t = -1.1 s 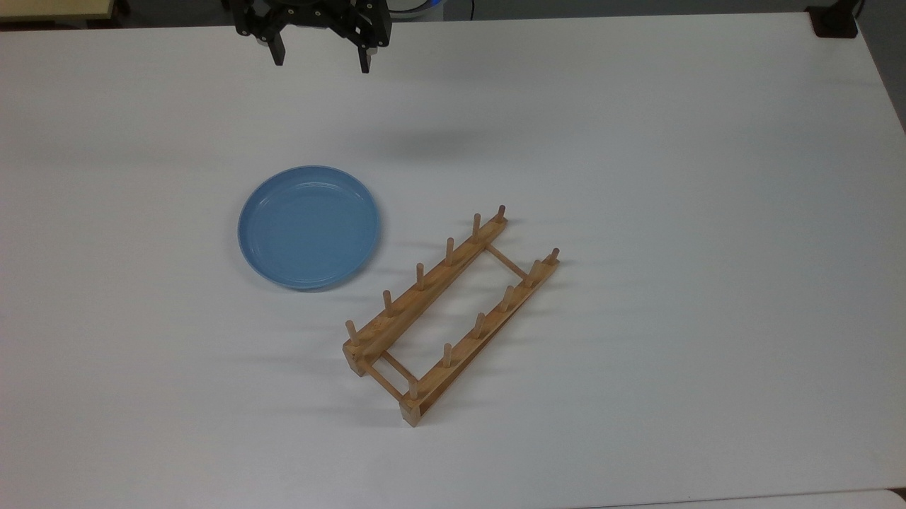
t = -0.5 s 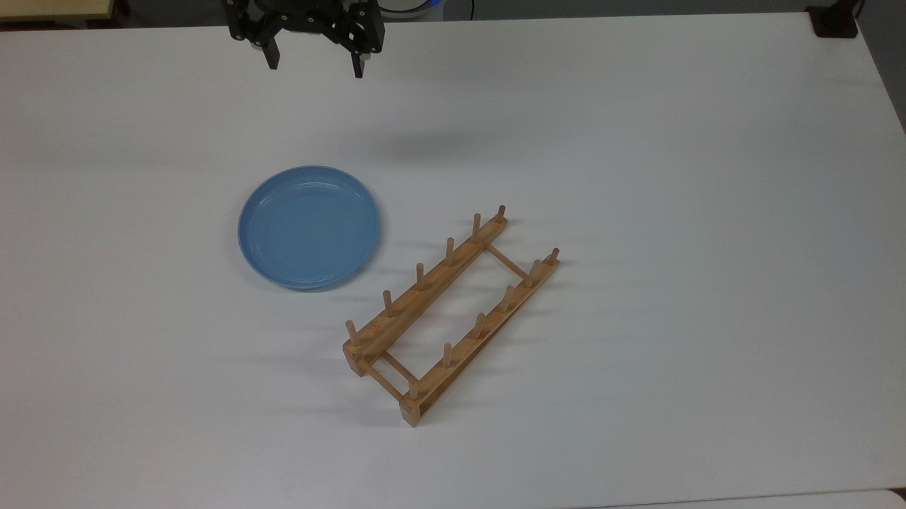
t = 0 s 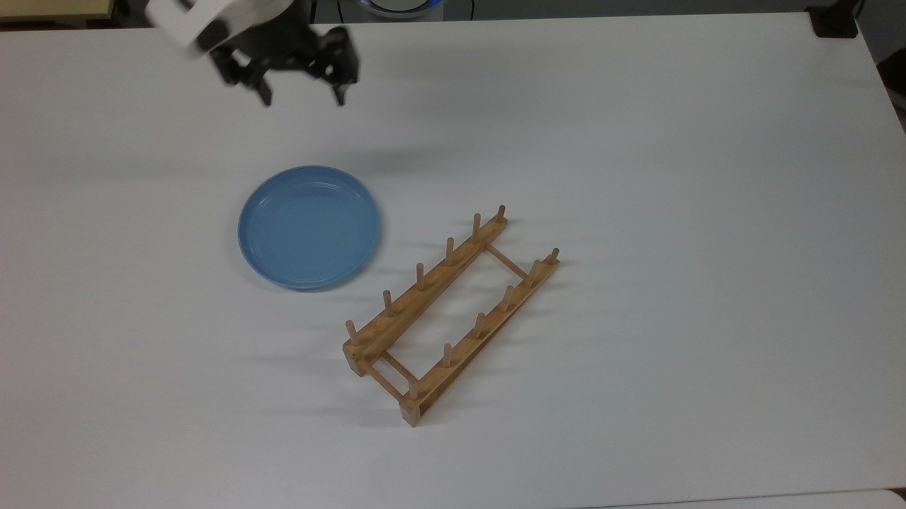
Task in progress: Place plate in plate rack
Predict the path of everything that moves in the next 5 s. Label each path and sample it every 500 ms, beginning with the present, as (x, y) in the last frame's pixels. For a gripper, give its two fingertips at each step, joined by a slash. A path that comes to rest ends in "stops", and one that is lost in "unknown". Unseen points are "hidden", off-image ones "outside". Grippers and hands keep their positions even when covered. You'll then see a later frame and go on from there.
blue plate: (310, 228) (310, 228) (310, 228) (308, 228) (304, 230) (280, 227) (196, 212) (180, 246) (282, 283) (362, 310) (374, 334)
gripper: (271, 100)/(339, 99) (201, 175)/(255, 173) (210, 213)/(247, 212) (216, 228)/(248, 228) (231, 231)/(242, 231) (229, 232)/(232, 232) (84, 196)/(87, 196) (54, 207)/(59, 207) (183, 227)/(187, 228) (287, 252)/(291, 253) (309, 283)/(312, 285)

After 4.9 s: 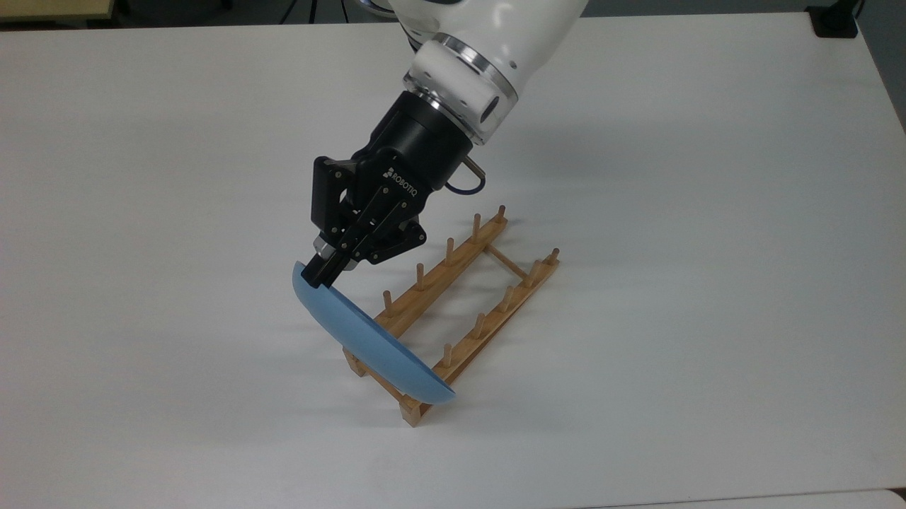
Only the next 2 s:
gripper: (307, 284)/(310, 286) (315, 280)/(318, 282) (337, 294)/(344, 297) (338, 275)/(394, 307) (439, 205)/(523, 237)

